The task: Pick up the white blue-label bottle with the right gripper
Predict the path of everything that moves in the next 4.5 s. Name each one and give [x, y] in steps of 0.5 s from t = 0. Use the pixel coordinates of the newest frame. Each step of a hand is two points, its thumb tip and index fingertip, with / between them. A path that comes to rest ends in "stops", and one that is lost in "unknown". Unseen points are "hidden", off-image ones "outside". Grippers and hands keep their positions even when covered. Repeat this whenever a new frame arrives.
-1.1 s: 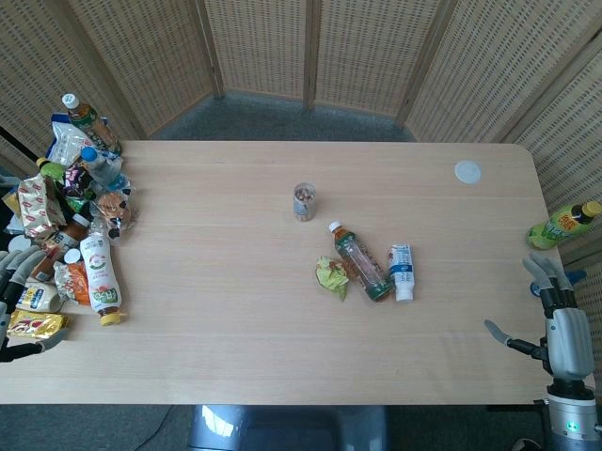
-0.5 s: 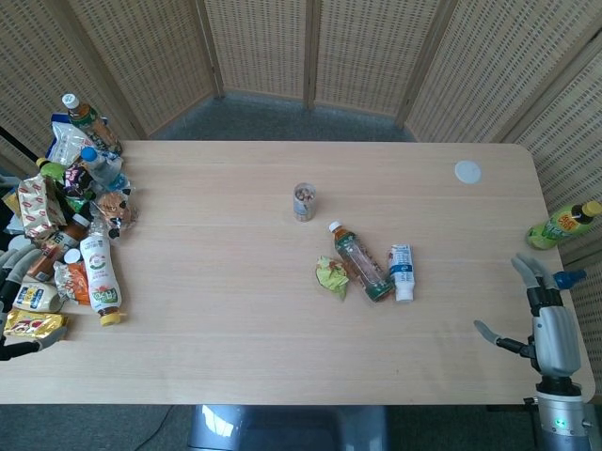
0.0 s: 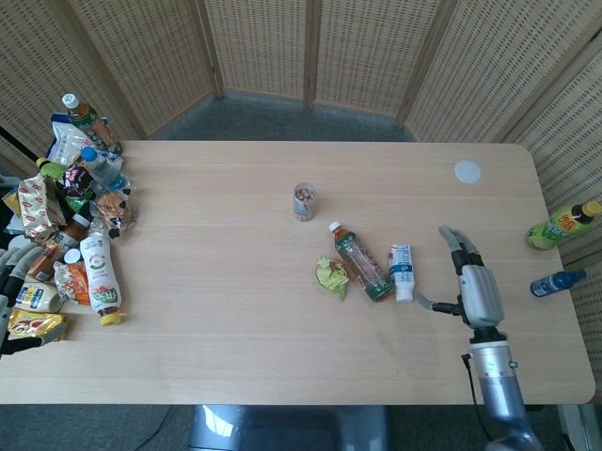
white blue-label bottle: [402, 272] [402, 272] [402, 272] [405, 271] [421, 268] [428, 265] [428, 266] [426, 269] [434, 257] [438, 238]
right robot hand: [413, 293]/[440, 227] [388, 281]/[408, 221] [387, 272]/[405, 216] [390, 274]/[407, 222] [417, 279]/[435, 224] [431, 276]/[448, 221] [417, 276]/[428, 226] [416, 278]/[422, 244] [417, 265]/[424, 236] [415, 247]/[424, 217]

